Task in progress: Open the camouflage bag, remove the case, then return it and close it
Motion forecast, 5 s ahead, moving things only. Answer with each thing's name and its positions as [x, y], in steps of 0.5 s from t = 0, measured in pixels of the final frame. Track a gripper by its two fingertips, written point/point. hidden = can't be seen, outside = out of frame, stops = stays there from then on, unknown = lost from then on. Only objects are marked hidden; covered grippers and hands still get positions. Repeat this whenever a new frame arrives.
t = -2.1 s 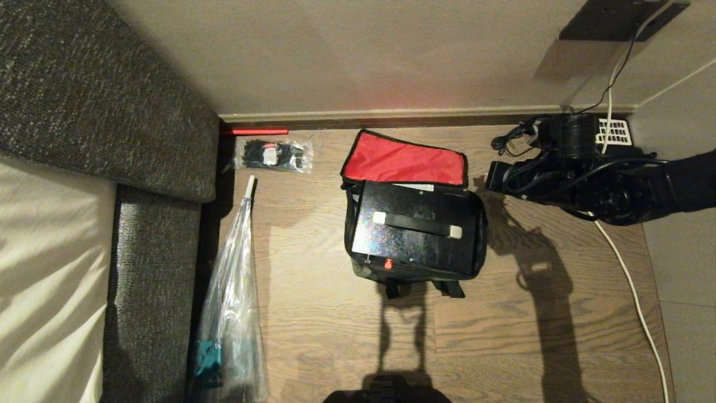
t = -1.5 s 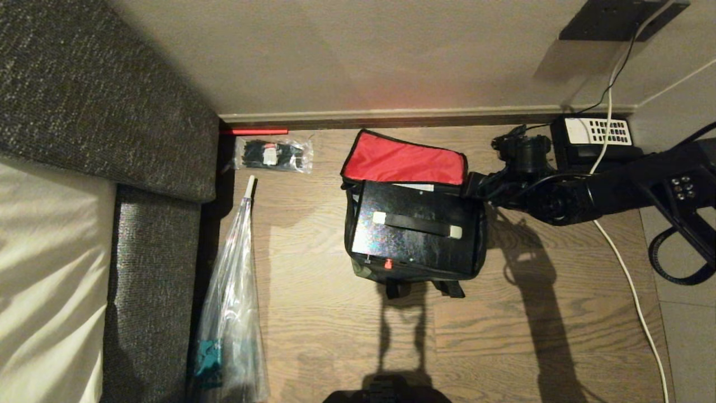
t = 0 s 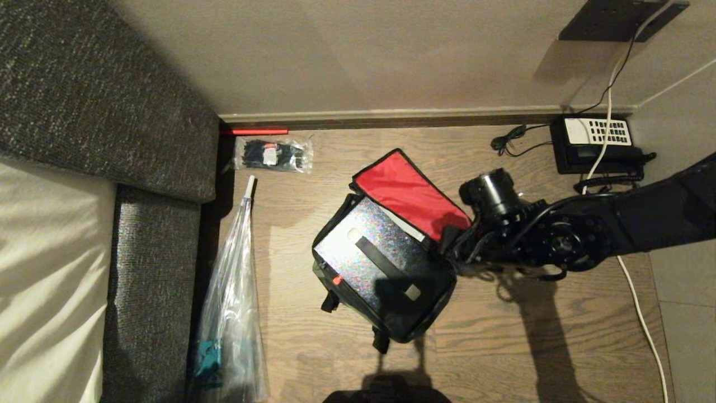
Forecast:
camouflage bag with red lining: [392, 246] [392, 246] [392, 247] [391, 260] stops
robot's right gripper: [447, 253]/[448, 253] [469, 220]/[470, 221] [445, 261]/[446, 261] [434, 316]/[435, 317] [452, 263]/[453, 263] [472, 259]/[493, 260] [477, 270]/[509, 255] [466, 281]/[490, 247] [471, 285]/[491, 247] [455, 273]/[480, 239] [460, 282]/[483, 246]

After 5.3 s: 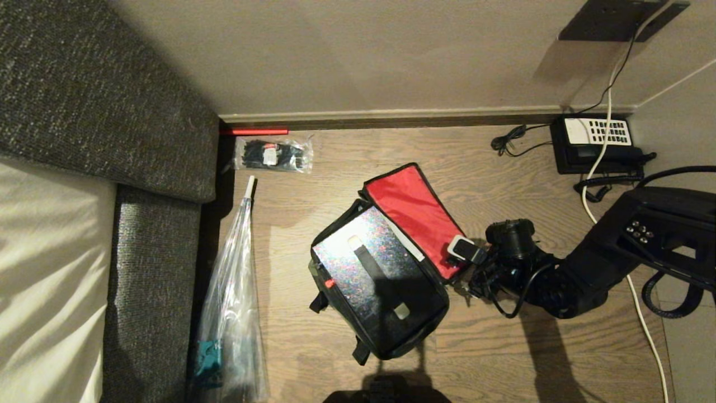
robot's right gripper: [466, 284]/[486, 247] [454, 270]/[478, 236] [453, 235]/[484, 205] [454, 214]/[493, 186] [429, 233]/[472, 216] [409, 214]/[450, 216] [409, 183]/[446, 197] [412, 173]/[447, 189] [412, 178]/[446, 197] [419, 191]/[439, 200] [436, 211]/[438, 212]

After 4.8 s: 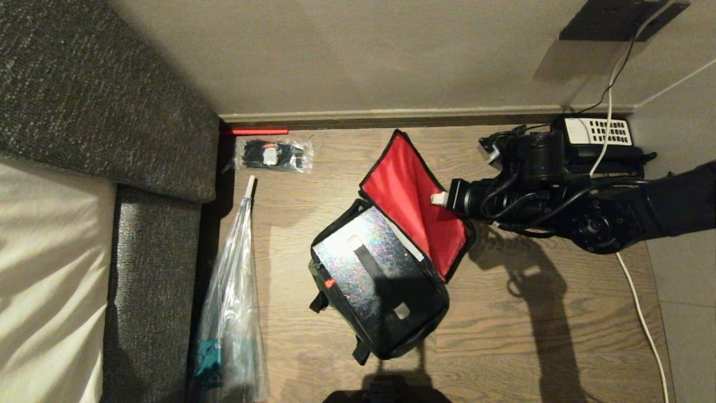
camouflage bag with red lining: [393, 249] [398, 255] [420, 266] [423, 272] [419, 276] [415, 280] [411, 283] stops
glittery black case with handle: [378, 278] [378, 278] [402, 282] [401, 284] [403, 287] [406, 289] stops
robot's right gripper: [430, 200]/[432, 201] [452, 226]/[454, 225] [474, 251]/[476, 250] [477, 262]/[478, 261] [457, 298]/[459, 297] [426, 317]/[427, 315] [435, 297]/[437, 295] [419, 304]/[421, 303] [381, 318]/[407, 309] [390, 258]/[426, 254] [408, 218]/[446, 219]

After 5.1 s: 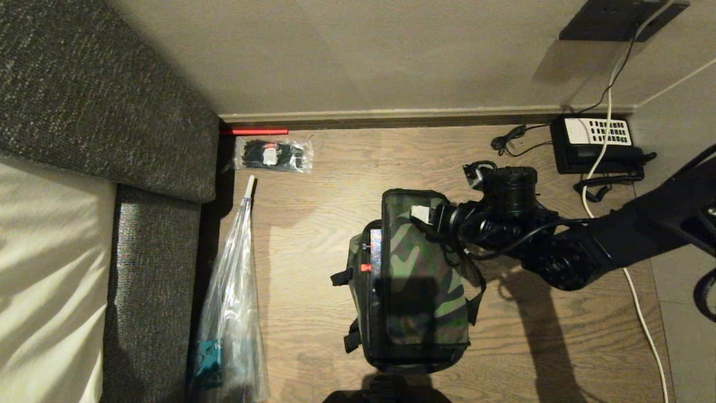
camouflage bag with red lining: [409, 283] [409, 283] [409, 284] [409, 287] [406, 285] [406, 277] [419, 271] [422, 277] [420, 287] stops
glittery black case with handle: [408, 291] [408, 291] [408, 291] [408, 291] [404, 289] [401, 286] [415, 275] hidden hidden hidden hidden
robot's right gripper: [410, 212]/[447, 216] [422, 205]/[458, 211] [415, 201]/[447, 212] [418, 206]/[427, 209] [425, 199]/[426, 199] [438, 184]/[439, 184] [438, 196]/[439, 196] [429, 223]/[437, 221] [408, 244]/[436, 240] [401, 190]/[436, 195] [424, 210]/[464, 206]

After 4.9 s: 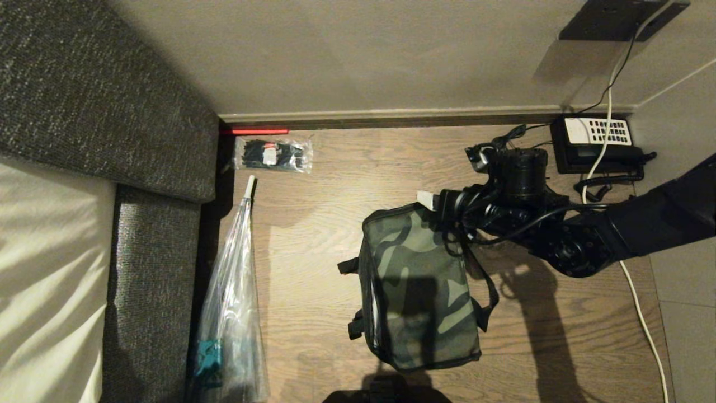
robot's right gripper: [414, 198]/[454, 198] [446, 272]/[487, 256] [434, 309]/[477, 290] [417, 326]/[462, 309] [411, 311]/[456, 295] [458, 302]/[479, 292] [477, 315]/[478, 315] [459, 326]/[460, 326] [439, 310]/[440, 309] [493, 290]/[494, 290] [689, 367]/[690, 367]

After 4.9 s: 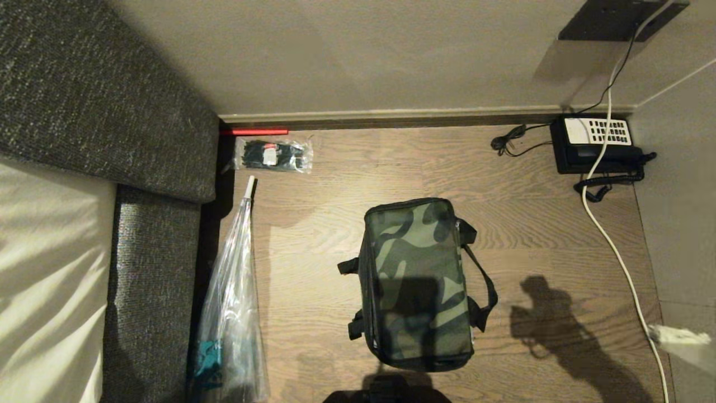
camouflage bag with red lining: [416, 284] [416, 284] [416, 284] [416, 284] [415, 289] [413, 295] [411, 305] [409, 316] [408, 330] [407, 344] [405, 359]
robot's right gripper: [645, 329]/[646, 328] outside outside stops

